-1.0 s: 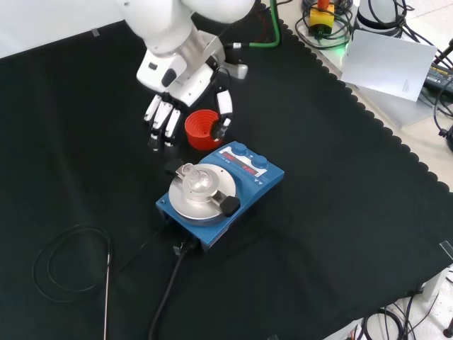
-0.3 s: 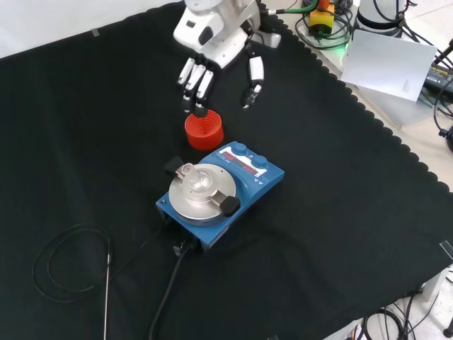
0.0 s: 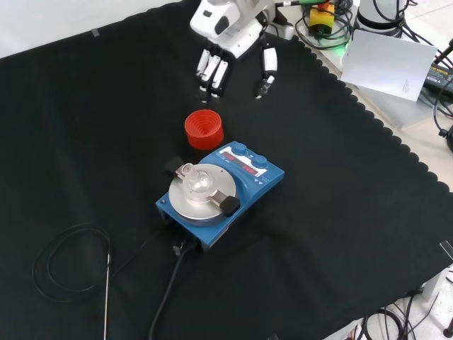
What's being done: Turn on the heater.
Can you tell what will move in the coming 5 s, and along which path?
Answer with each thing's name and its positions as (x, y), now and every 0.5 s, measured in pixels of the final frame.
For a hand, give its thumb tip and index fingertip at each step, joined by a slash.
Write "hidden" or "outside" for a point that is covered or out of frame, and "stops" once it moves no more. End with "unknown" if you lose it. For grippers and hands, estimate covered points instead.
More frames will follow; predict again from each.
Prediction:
white and black robot hand: (258, 95)/(214, 101) (276, 91)/(237, 97) (284, 96)/(248, 103) (288, 98)/(252, 107) (287, 98)/(252, 109) (287, 102)/(256, 118) (291, 111)/(260, 131) (294, 120)/(264, 144) (292, 123)/(263, 147) (290, 124)/(260, 147) (290, 125)/(260, 149)

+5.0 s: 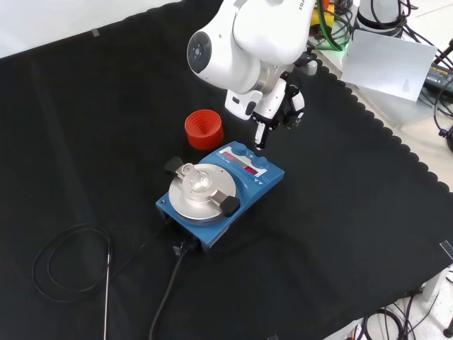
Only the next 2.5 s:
white and black robot hand: (290, 125)/(260, 149) (287, 128)/(258, 155) stops

